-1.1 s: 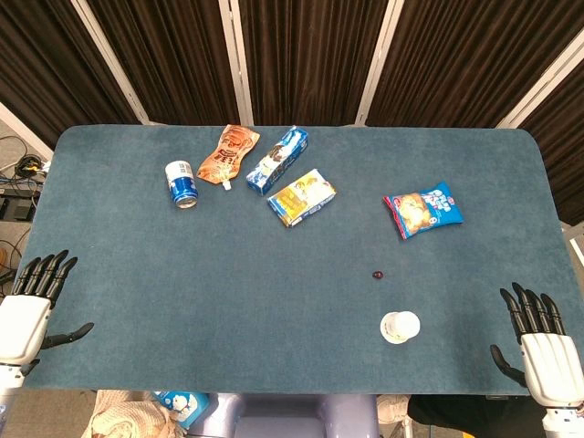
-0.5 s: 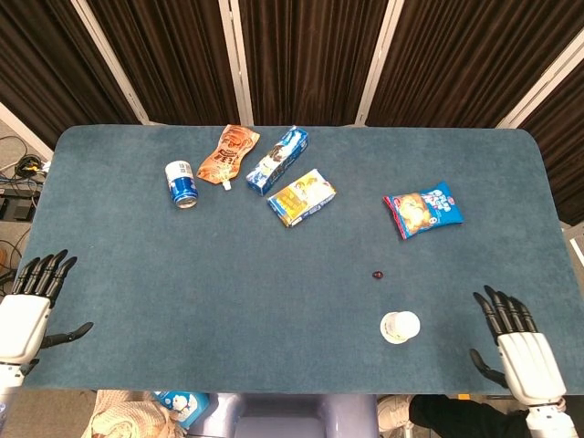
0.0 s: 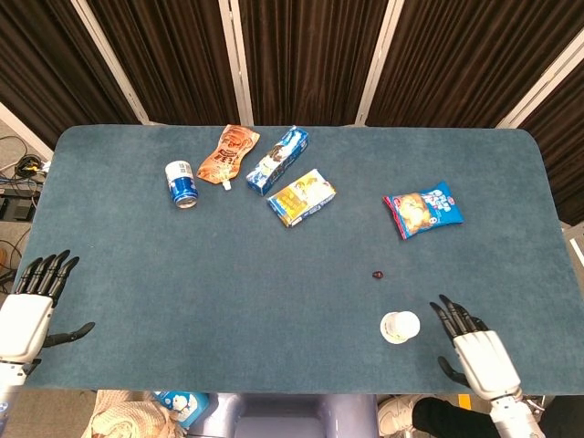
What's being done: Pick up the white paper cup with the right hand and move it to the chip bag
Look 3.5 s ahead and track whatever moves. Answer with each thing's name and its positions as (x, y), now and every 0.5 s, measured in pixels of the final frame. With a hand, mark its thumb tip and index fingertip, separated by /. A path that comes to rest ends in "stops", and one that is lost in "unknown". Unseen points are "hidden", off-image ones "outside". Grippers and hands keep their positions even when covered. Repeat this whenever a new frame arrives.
white paper cup: (400, 327) (400, 327) (400, 327) (397, 326) (387, 300) (384, 279) (387, 273) (387, 272)
right robot hand: (440, 358)/(431, 303) (424, 354)/(412, 301) (409, 347)/(400, 309) (403, 338)/(397, 310) (393, 313)/(387, 285) (387, 290)/(383, 263) (389, 285)/(383, 248) (406, 291)/(399, 244)

